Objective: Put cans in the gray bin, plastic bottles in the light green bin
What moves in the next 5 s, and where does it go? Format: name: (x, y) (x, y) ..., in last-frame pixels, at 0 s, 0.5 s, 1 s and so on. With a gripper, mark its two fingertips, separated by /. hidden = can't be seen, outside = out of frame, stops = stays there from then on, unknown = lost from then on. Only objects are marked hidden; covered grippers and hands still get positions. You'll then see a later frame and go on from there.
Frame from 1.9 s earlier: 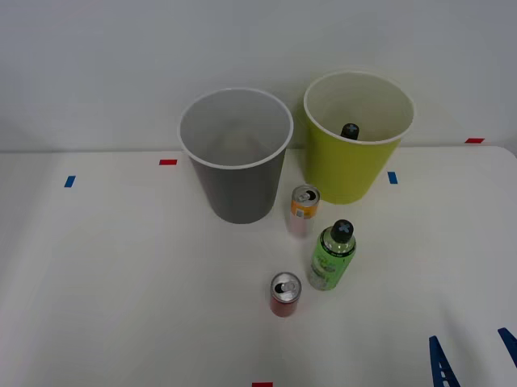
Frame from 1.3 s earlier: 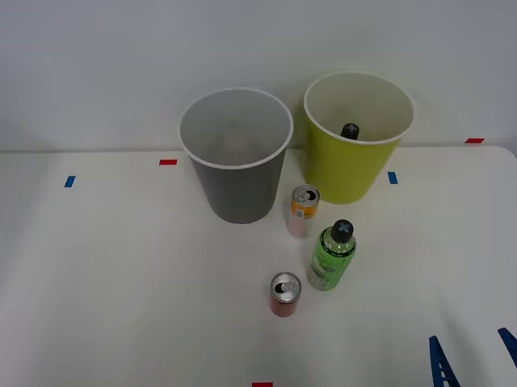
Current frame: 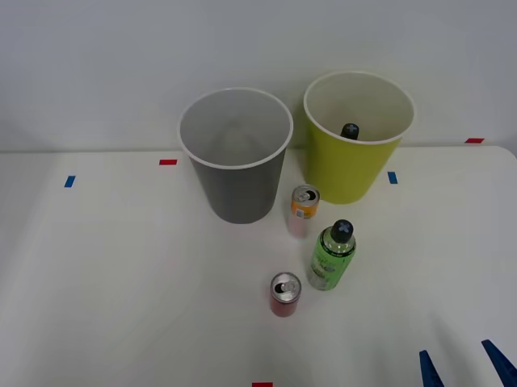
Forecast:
robot's right gripper: (430, 355)/(488, 347) (417, 355)/(484, 342) (389, 323)/(451, 312) (355, 300)/(409, 284) (321, 268)/(371, 251) (308, 252)/(356, 234) (307, 248)/(355, 230) (313, 248)/(361, 230) (311, 249)/(359, 230) (315, 249)/(351, 233) (333, 241)/(339, 238)

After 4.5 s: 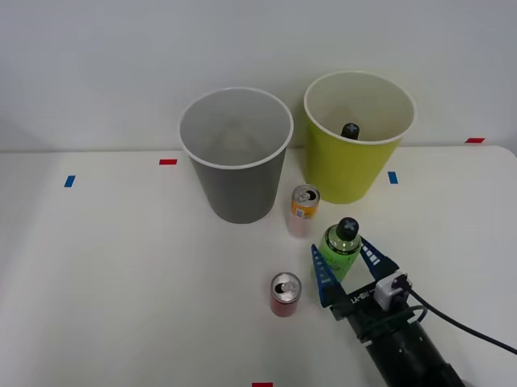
green-labeled plastic bottle: (336, 255) (341, 256) (359, 264) (405, 256) (426, 191) (430, 104) (420, 67) (406, 55) (391, 81) (376, 118) (365, 143)
robot's right gripper: (316, 248)/(350, 234) (333, 241)/(340, 238) (346, 248)/(354, 245) (396, 240)/(404, 238) (424, 173)/(430, 173) (428, 72)/(434, 74) (424, 28)/(431, 30) (401, 35)/(409, 36) (399, 15)/(407, 16) (391, 10)/(417, 14) (377, 8)/(430, 16)

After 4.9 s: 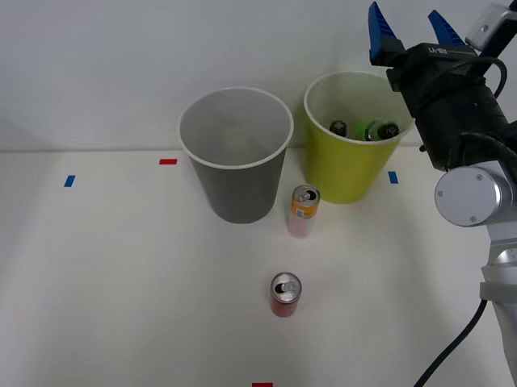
robot's right gripper: (378, 8)/(431, 16) (377, 9)/(430, 17) (383, 49)/(434, 57) (382, 116)/(434, 121) (405, 205)/(466, 208) (422, 283)/(491, 285) (427, 332)/(492, 333) (436, 352)/(507, 356) (443, 356)/(514, 361) (448, 359)/(510, 363) (455, 364)/outside

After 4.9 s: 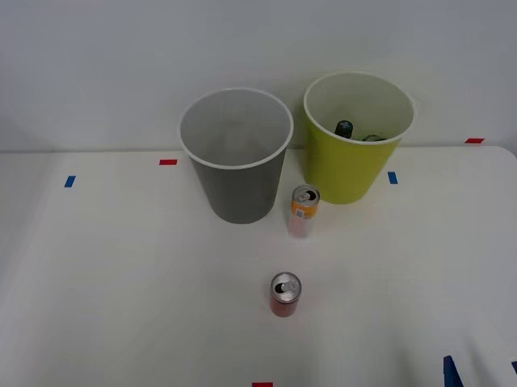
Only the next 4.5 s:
robot's right gripper: (454, 363)/(515, 368) (454, 365)/outside (454, 371)/outside (458, 373)/outside stops

